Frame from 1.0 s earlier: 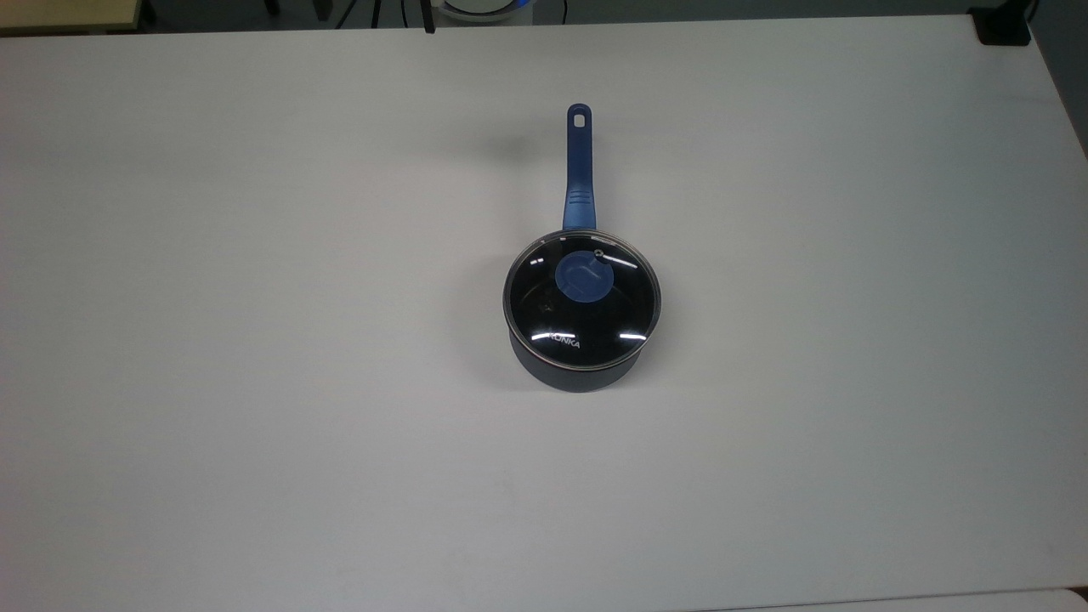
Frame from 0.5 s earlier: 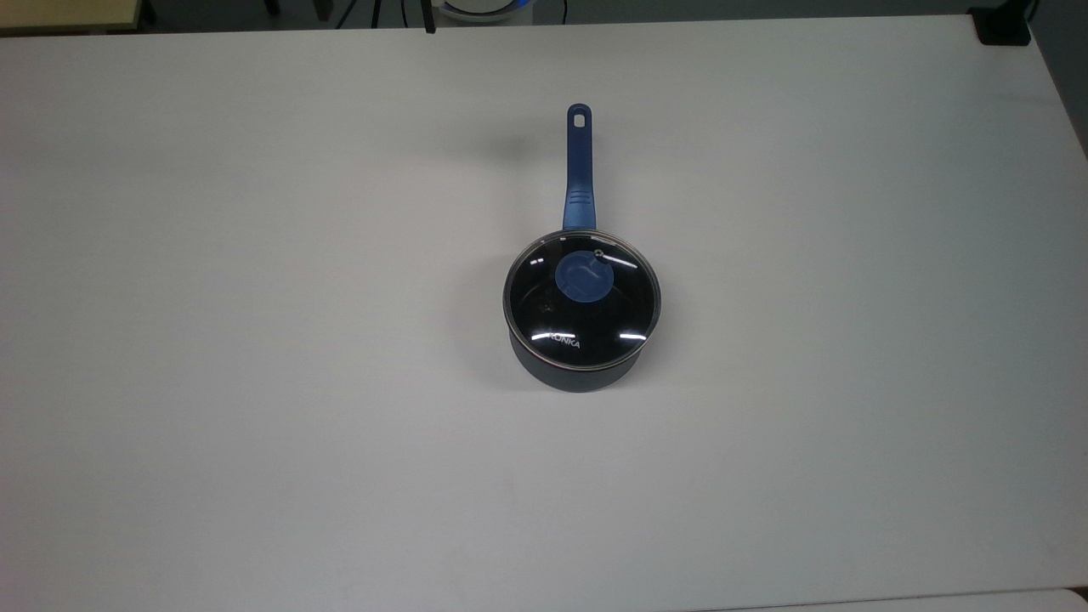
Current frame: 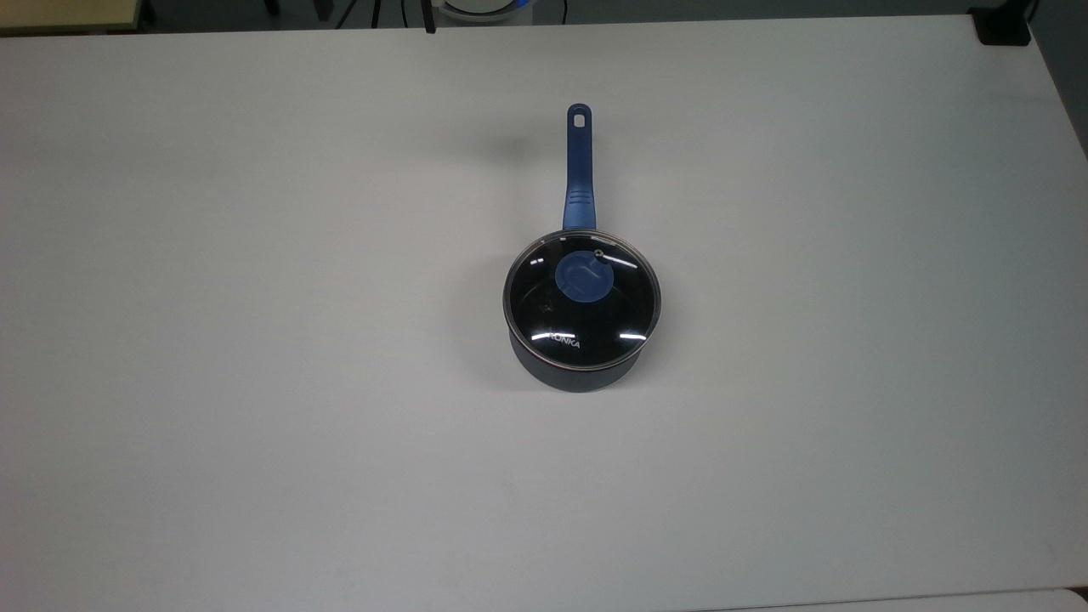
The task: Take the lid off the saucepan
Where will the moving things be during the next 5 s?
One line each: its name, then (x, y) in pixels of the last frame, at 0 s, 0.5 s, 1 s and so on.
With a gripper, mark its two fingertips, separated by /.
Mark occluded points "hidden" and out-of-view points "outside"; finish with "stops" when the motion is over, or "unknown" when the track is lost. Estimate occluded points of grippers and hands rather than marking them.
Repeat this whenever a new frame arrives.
glass lid with blue knob: (581, 299) (581, 299) (581, 299) (581, 299) (581, 299) (574, 298) (513, 234) (386, 141) (332, 158) (344, 177) (347, 182)
black robot gripper: (323, 19)/(430, 31) (380, 93)/(482, 112) (456, 184)/(548, 213) (507, 241)/(591, 278) (534, 260)/(618, 297) (540, 262)/(607, 292) (480, 207)/(549, 224) (349, 123)/(413, 132) (296, 146)/(359, 144) (296, 154)/(372, 154) (307, 68)/(402, 74)

